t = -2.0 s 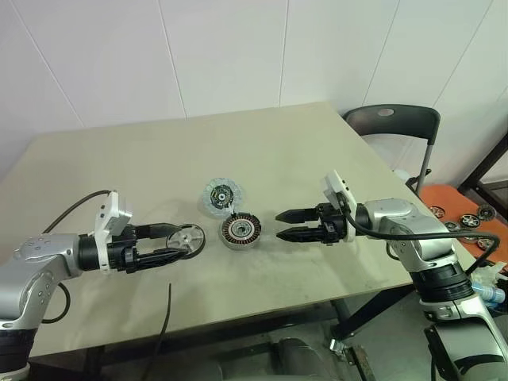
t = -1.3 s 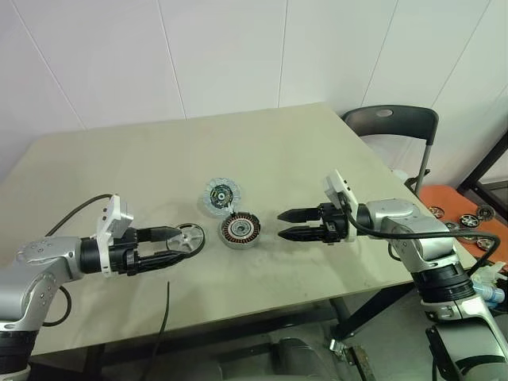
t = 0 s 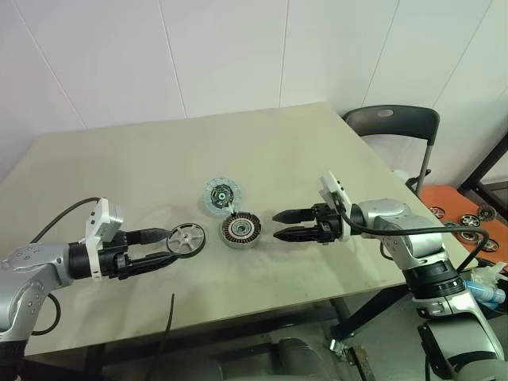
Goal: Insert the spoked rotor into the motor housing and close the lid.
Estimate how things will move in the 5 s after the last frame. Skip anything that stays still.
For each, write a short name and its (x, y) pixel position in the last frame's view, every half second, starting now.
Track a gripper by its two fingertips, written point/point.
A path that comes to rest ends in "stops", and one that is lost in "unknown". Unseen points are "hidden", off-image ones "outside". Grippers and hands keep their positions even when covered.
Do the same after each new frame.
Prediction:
left gripper: (171, 233)/(179, 256) (175, 229)/(183, 252) (177, 228)/(185, 251) (179, 226)/(187, 249) (181, 227)/(188, 251) (184, 222)/(190, 245) (183, 221)/(189, 244) (185, 221)/(192, 244) (186, 221)/(193, 243) (190, 220)/(196, 242) (195, 222)/(200, 244)

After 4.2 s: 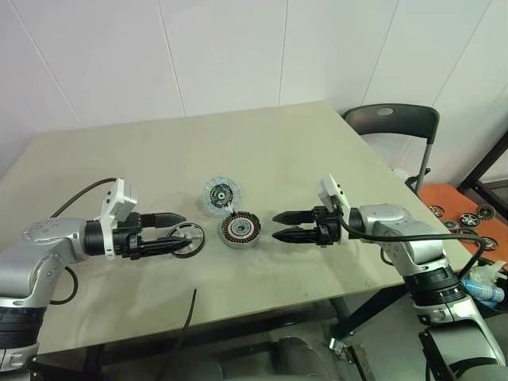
left gripper: (187, 218)/(193, 241) (192, 220)/(198, 243) (197, 223)/(202, 245) (197, 223)/(203, 245) (196, 223)/(202, 245) (195, 222)/(201, 244) (194, 226)/(200, 248) (194, 228)/(200, 251) (193, 228)/(200, 250) (193, 226)/(199, 248) (191, 222)/(198, 245)

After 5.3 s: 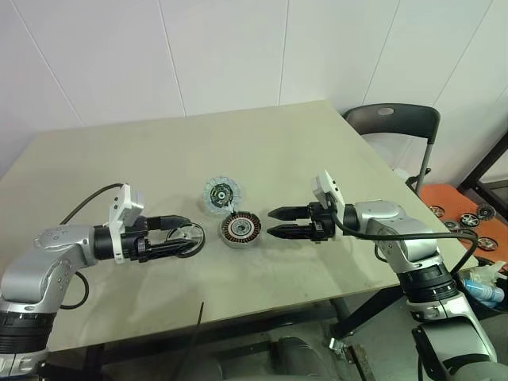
left gripper: (190, 220)/(198, 243) (190, 217)/(198, 239) (193, 214)/(200, 235) (200, 210)/(207, 231) (201, 209)/(207, 229) (200, 209)/(207, 230) (200, 209)/(207, 230) (199, 210)/(205, 231) (197, 214)/(204, 235) (194, 218)/(202, 240) (197, 214)/(204, 236)

